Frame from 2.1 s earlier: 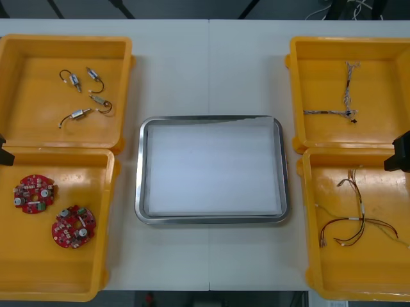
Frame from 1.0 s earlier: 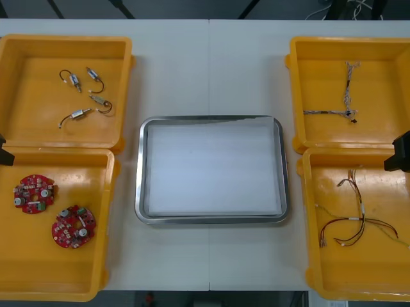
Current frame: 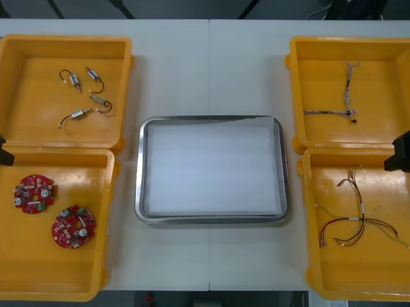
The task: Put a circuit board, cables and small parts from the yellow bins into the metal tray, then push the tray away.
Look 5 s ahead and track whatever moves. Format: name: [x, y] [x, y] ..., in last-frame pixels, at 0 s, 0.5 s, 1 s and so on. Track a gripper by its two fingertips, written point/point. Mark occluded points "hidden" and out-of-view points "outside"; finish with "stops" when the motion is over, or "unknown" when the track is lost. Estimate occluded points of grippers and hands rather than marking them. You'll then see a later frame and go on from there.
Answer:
left gripper: [13, 161]/[5, 141] [13, 161]/[5, 141] [13, 161]/[5, 141] [13, 161]/[5, 141] [13, 161]/[5, 141] [12, 163]/[5, 143] [11, 173]/[4, 153] [16, 180]/[11, 163] [35, 178]/[29, 164] [45, 183]/[39, 170] [49, 186]/[43, 174]
right gripper: [385, 166]/[393, 143] [385, 166]/[393, 143] [385, 166]/[393, 143] [385, 166]/[393, 143] [385, 166]/[393, 143] [385, 169]/[393, 146] [383, 182]/[389, 161] [369, 191]/[376, 174] [355, 204]/[360, 191] [358, 209]/[362, 197] [356, 211]/[360, 200]

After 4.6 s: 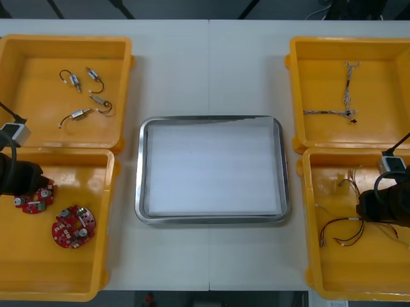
red round circuit board: [35, 194] [35, 194] [35, 194] [35, 194] [34, 194] [32, 193] [17, 192] [5, 183] [1, 164] [68, 170] [135, 176]
red, black and yellow cable: [357, 209] [357, 209] [357, 208] [358, 208] [368, 203] [386, 192] [382, 179] [376, 170] stops
left gripper: [47, 184]/[41, 171] [49, 187]/[44, 174] [52, 189]/[47, 176] [55, 192]/[49, 179] [55, 193]/[51, 183] [52, 191]/[50, 183] [40, 188]/[39, 182] [28, 179]/[27, 172] [18, 161]/[18, 154] [80, 168]/[83, 163] [141, 176]/[147, 171]
right gripper: [358, 210]/[362, 198] [355, 212]/[360, 200] [354, 211]/[358, 201] [357, 208]/[360, 201] [368, 198]/[369, 193] [387, 179]/[388, 173] [383, 168]/[386, 162] [377, 161]/[380, 155] stops

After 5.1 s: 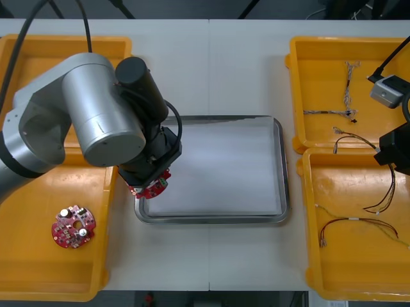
red round circuit board: [148, 177] [162, 187] [170, 191] [174, 192] stops
red, black and yellow cable: [375, 168] [375, 168] [375, 168] [375, 168] [375, 168] [375, 168] [357, 165] [313, 165] [270, 176] [244, 187] [239, 190]
left gripper: [154, 177]/[160, 173] [167, 184]/[173, 180] [174, 188]/[180, 183] [177, 188]/[184, 183] [173, 188]/[187, 178] [141, 164]/[162, 149] [69, 115]/[96, 97] [18, 83]/[43, 66] [11, 61]/[33, 45] [31, 55]/[50, 41] [49, 68]/[66, 56]
right gripper: [375, 159]/[379, 153] [375, 159]/[379, 153] [375, 159]/[379, 153] [375, 159]/[379, 153] [375, 159]/[379, 153] [375, 159]/[379, 153] [357, 156]/[360, 150] [311, 156]/[314, 150] [270, 168]/[271, 162] [248, 180]/[248, 173] [244, 183]/[243, 177]

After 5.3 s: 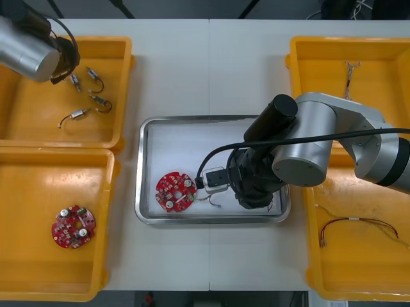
small silver part with wire: [72, 79] hidden hidden hidden hidden [43, 77] [31, 73] [72, 75] [126, 101] [149, 127] hidden
left gripper: [60, 77]/[76, 65] [66, 81]/[79, 71] [70, 83]/[80, 76] [71, 82]/[77, 78] [66, 84]/[72, 81] [44, 82]/[51, 79] [33, 79]/[42, 74] [73, 84]/[82, 77] [126, 106]/[134, 100] [149, 130]/[156, 126] [159, 137]/[166, 133]
right gripper: [241, 185]/[240, 178] [246, 179]/[247, 165] [263, 162]/[267, 143] [300, 131]/[305, 110] [336, 109]/[343, 82] [393, 98]/[366, 90] [392, 87]/[368, 81] [378, 90]/[355, 87] [363, 94]/[341, 90] [359, 93]/[340, 90] [354, 90]/[339, 87]

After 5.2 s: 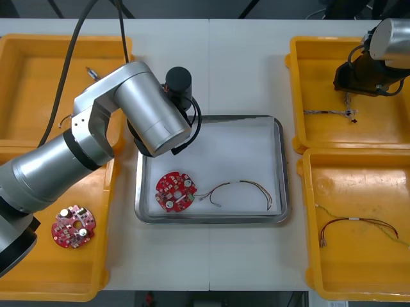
grey twisted cable: [348, 88] [348, 88] [348, 88] [367, 77] [372, 72] [357, 75] [326, 91] [285, 115] [245, 139] [236, 141] [239, 142]
left gripper: [163, 140]/[170, 136] [163, 141]/[170, 137] [161, 145]/[173, 137] [135, 131]/[156, 118] [102, 113]/[128, 101] [57, 91]/[84, 85] [45, 86]/[69, 86] [56, 93]/[73, 97] [67, 100]/[78, 109] [74, 108]/[83, 117] [76, 109]/[83, 119]
right gripper: [352, 88]/[339, 86] [348, 86]/[342, 85] [347, 85]/[341, 84] [366, 75]/[361, 72] [372, 71]/[368, 67] [359, 76]/[354, 72] [330, 93]/[326, 89] [290, 118]/[288, 113] [250, 143]/[249, 137] [240, 144]/[239, 138] [243, 146]/[242, 140]

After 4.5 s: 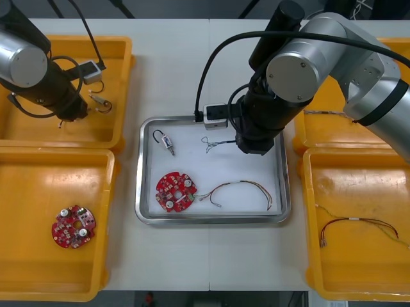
grey twisted cable: [236, 141] [239, 142] [240, 148] stops
small silver part with wire: [74, 116] [74, 116] [74, 116] [70, 115] [62, 112] [61, 98] [61, 90] [103, 100] [150, 113] [173, 131] [190, 149]
left gripper: [74, 108]/[83, 117] [76, 109]/[83, 119] [77, 111]/[80, 118] [73, 111]/[76, 117] [65, 107]/[69, 114] [62, 93]/[67, 99] [62, 84]/[70, 89] [100, 96]/[108, 97] [144, 111]/[152, 111] [167, 127]/[174, 127] [184, 144]/[192, 143]
right gripper: [240, 144]/[239, 138] [243, 146]/[242, 140] [240, 157]/[239, 143] [267, 139]/[270, 122] [300, 125]/[306, 104] [335, 134]/[341, 112] [369, 146]/[376, 124] [385, 163]/[393, 141] [388, 167]/[396, 145] stops

